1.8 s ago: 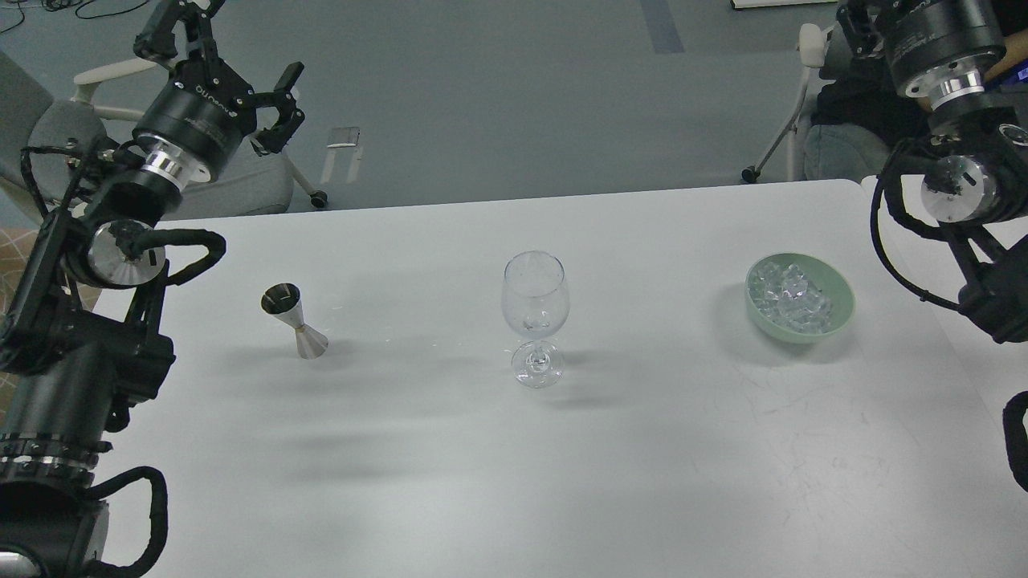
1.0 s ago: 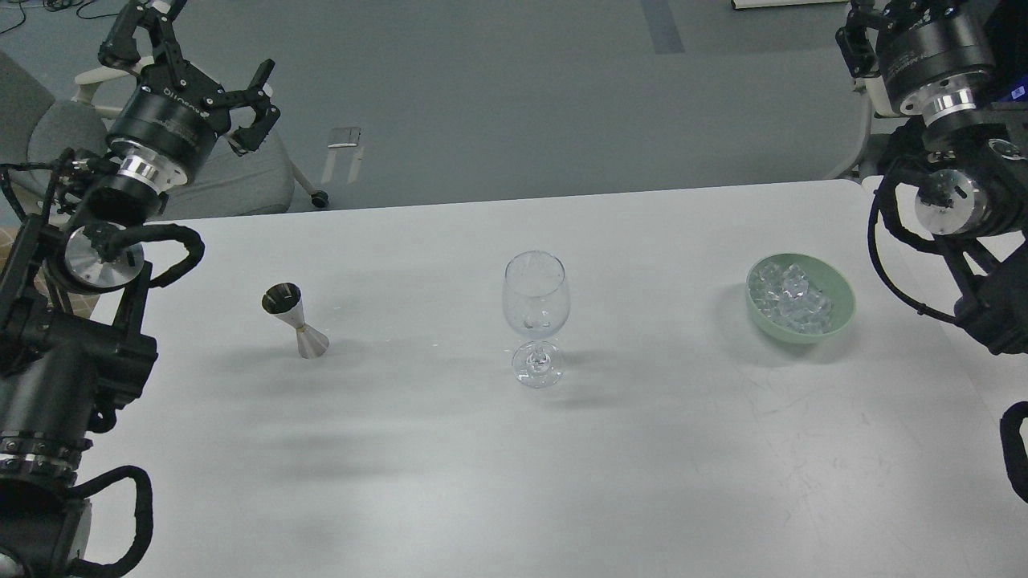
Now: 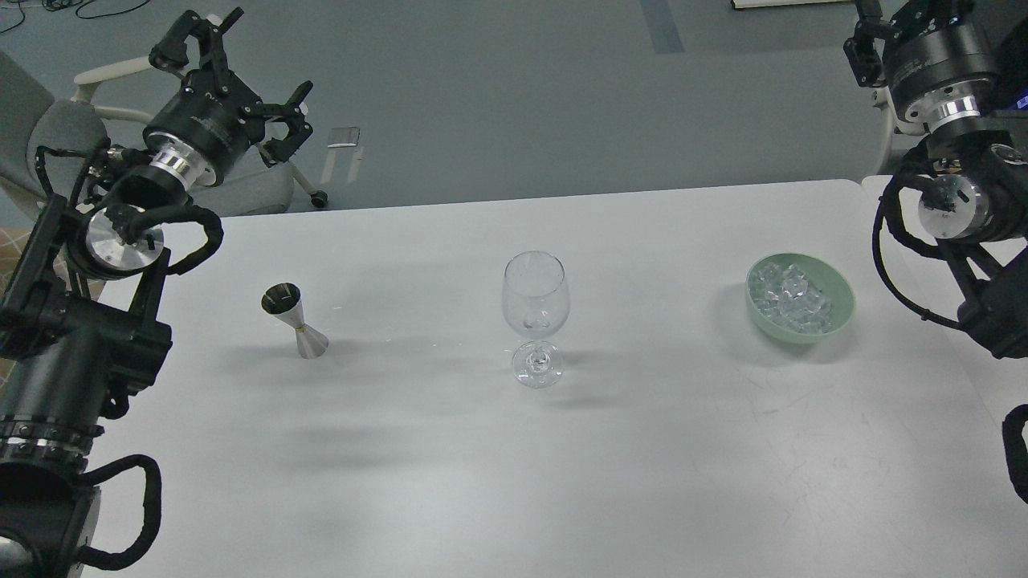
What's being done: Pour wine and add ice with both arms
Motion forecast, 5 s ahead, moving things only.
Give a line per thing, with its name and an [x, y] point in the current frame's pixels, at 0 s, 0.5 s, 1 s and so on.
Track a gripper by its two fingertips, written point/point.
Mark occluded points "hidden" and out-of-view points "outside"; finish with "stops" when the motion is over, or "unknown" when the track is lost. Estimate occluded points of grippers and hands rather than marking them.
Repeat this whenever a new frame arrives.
metal jigger: [296, 321] [296, 321] [296, 321] [296, 321] [296, 321] [296, 321] [296, 321] [298, 318] [302, 315] [304, 315] [305, 291]
robot's left gripper: [236, 11]/[301, 77] [254, 11]/[319, 78] outside/[322, 63] [264, 5]/[328, 76] [193, 65]/[266, 130] [168, 202]/[242, 256] [229, 318]/[295, 354] [267, 318]/[328, 346] [277, 289]/[335, 316] [295, 288]/[330, 304] [313, 295]/[317, 296]
robot's right gripper: outside outside outside outside outside outside/[865, 6] outside/[863, 16] outside/[864, 24] outside/[858, 33] stops

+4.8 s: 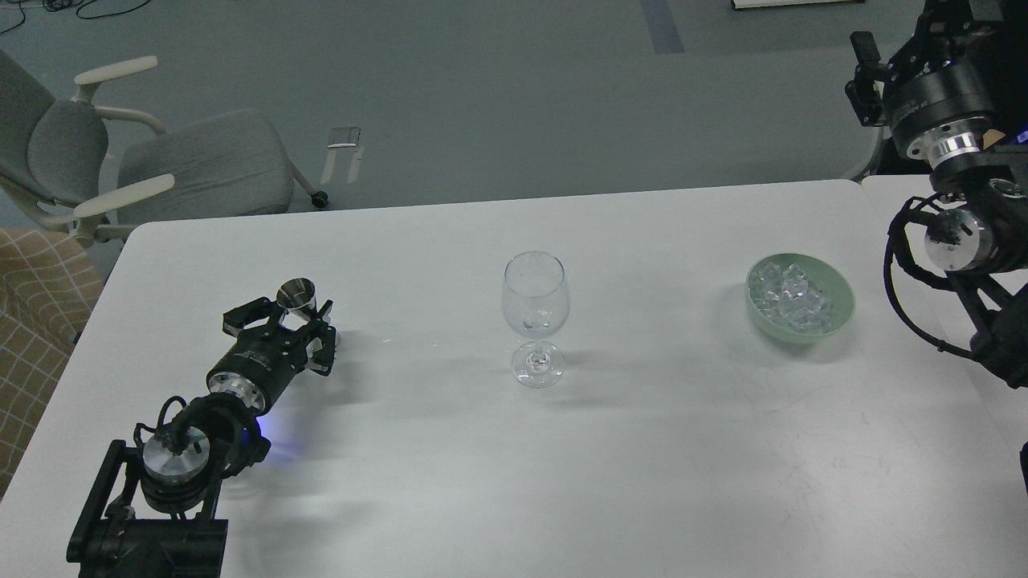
metal jigger: [305, 315] [304, 267] [302, 220] [364, 203] [439, 234] [454, 249] [470, 255] [469, 252] [472, 249] stops
robot's left gripper: [302, 291]/[324, 301] [315, 292]/[315, 292] [304, 222]/[304, 222] [382, 201]/[382, 201] [448, 231]/[448, 231] [454, 240]/[454, 240] [473, 247]/[473, 247] [468, 244]/[468, 244] [471, 240]/[471, 240] [466, 230]/[466, 230] [474, 229]/[474, 229]
robot's right gripper: outside/[859, 35] outside/[860, 34] outside/[862, 34] outside/[859, 41] outside/[854, 54] outside/[853, 57] stops

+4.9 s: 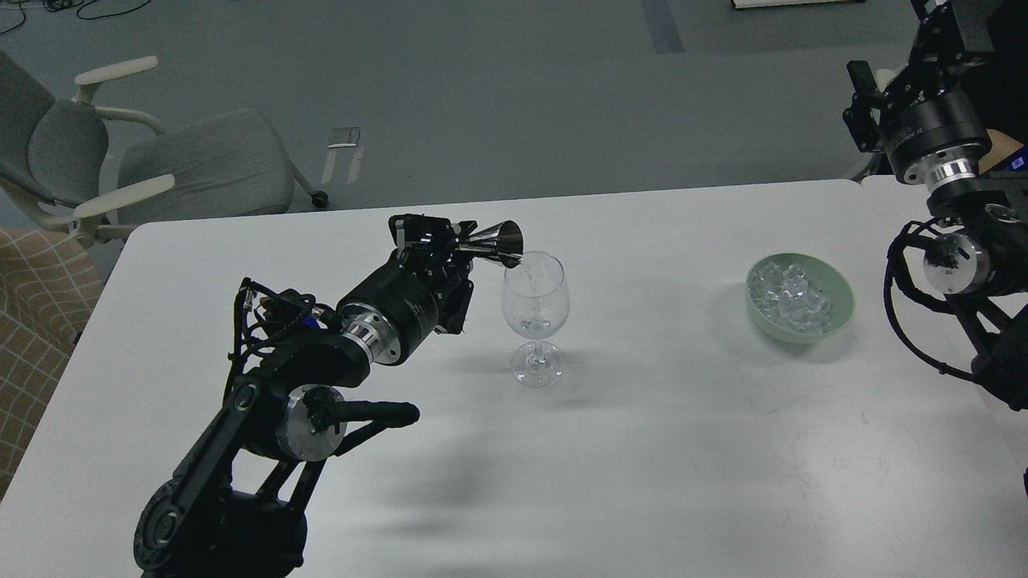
metal jigger: [477, 244] [471, 250] [461, 245] [481, 228] [499, 225] [378, 154] [320, 239] [311, 307] [311, 325] [316, 336] [315, 340]
robot's left gripper: [473, 231]/[473, 231] [471, 233]/[471, 233] [454, 224]/[454, 224] [469, 204]/[469, 204] [497, 200]/[497, 200] [382, 124]/[388, 133] [314, 226]/[329, 238] [311, 285]/[331, 298] [307, 307]/[328, 320] [311, 315]/[335, 330] [309, 314]/[337, 332]
robot's right gripper: outside/[855, 64] outside/[855, 64] [911, 2]/[854, 69] [910, 10]/[854, 76] [914, 12]/[858, 77] [914, 16]/[858, 81] [912, 16]/[856, 81] [911, 23]/[856, 88] stops

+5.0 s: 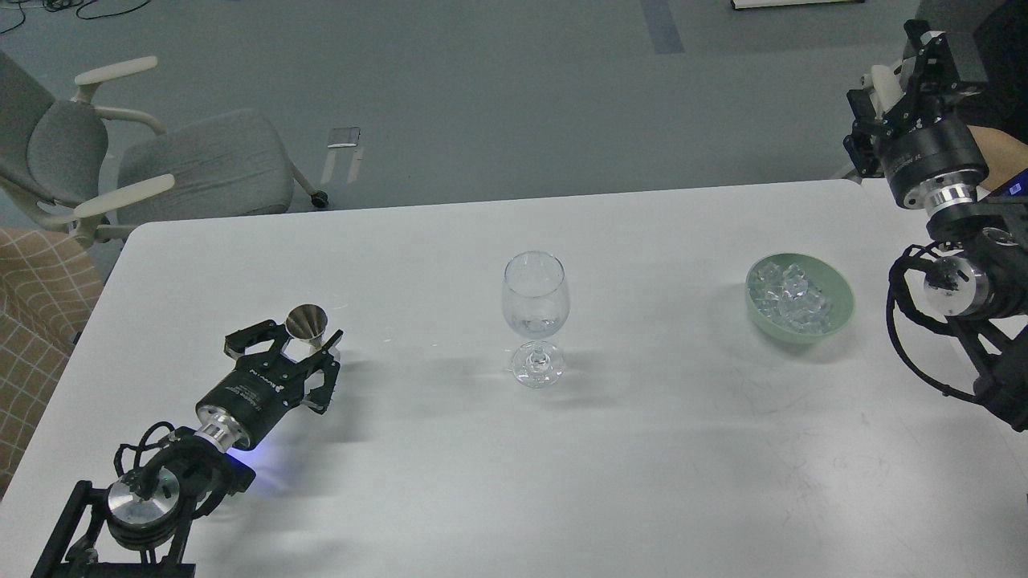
robot's left gripper: [309, 314]/[338, 332] [306, 313]/[340, 335] [294, 314]/[342, 345] [281, 319]/[336, 354] [157, 348]/[224, 380] outside/[85, 240] [125, 75]/[198, 132] [208, 75]/[276, 129] stops
robot's right gripper: [909, 29]/[855, 93] [910, 29]/[855, 92] [908, 29]/[853, 93] [911, 28]/[856, 92] [910, 27]/[855, 91] [933, 23]/[882, 90] [945, 124]/[953, 169] [869, 249]/[925, 234] [802, 289]/[854, 273] [789, 282]/[816, 272] [776, 288]/[803, 278]

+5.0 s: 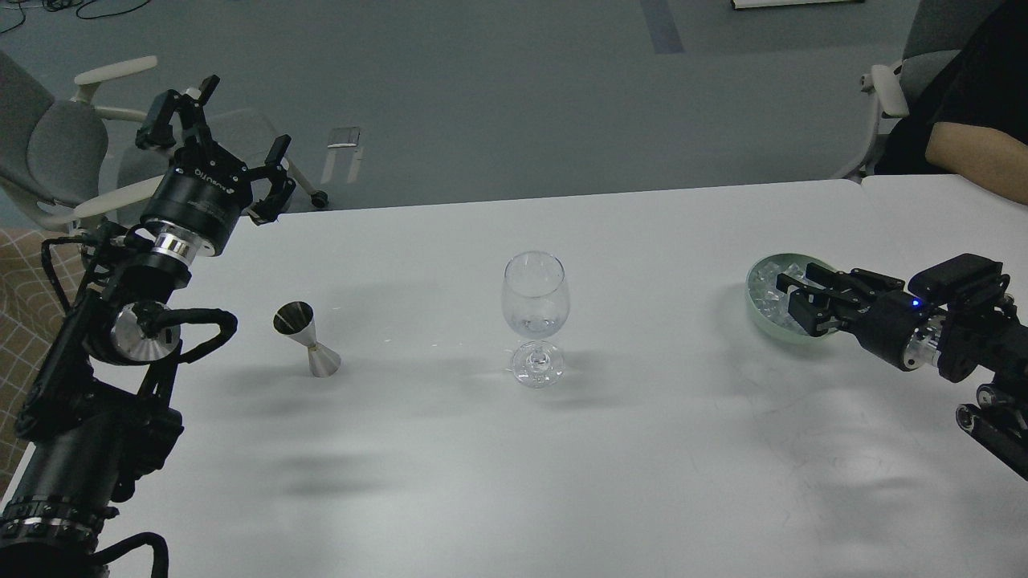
clear ice cube: [795, 281] [795, 281] [795, 279] [811, 211] [714, 180] [573, 214] [552, 229] [543, 243] [540, 246] [533, 252] [535, 291]
robot's right gripper: [776, 288]/[803, 278] [779, 290]/[797, 282] [789, 287]/[789, 287] [806, 217]/[806, 217] [704, 188]/[704, 188] [560, 231]/[560, 231] [536, 249]/[536, 249] [536, 256]/[537, 255] [532, 262]/[538, 251] [526, 266]/[533, 254] [519, 277]/[531, 256]

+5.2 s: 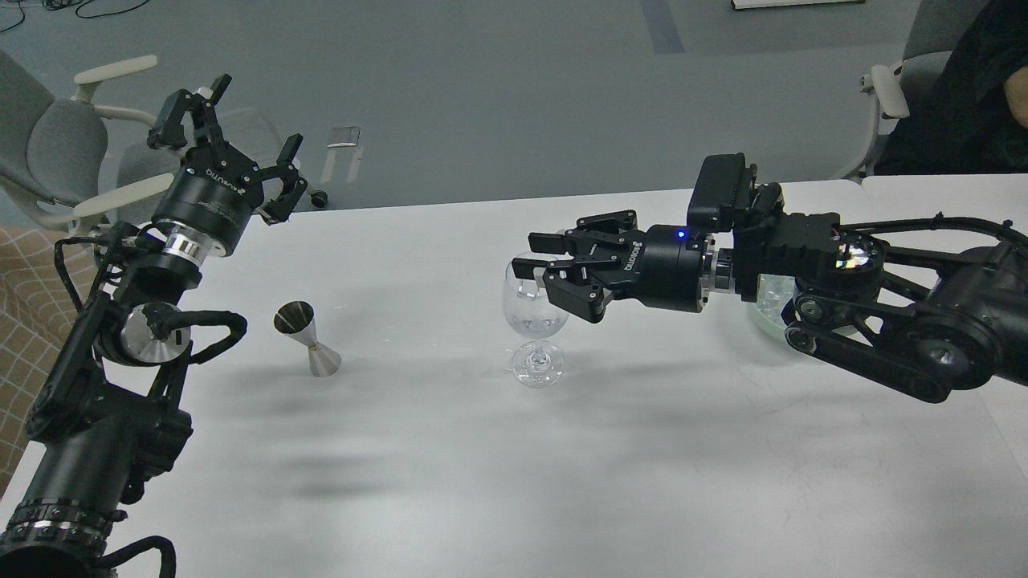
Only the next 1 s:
robot's right gripper: [517, 277]/[534, 251] [518, 269]/[538, 239] outside/[649, 2]

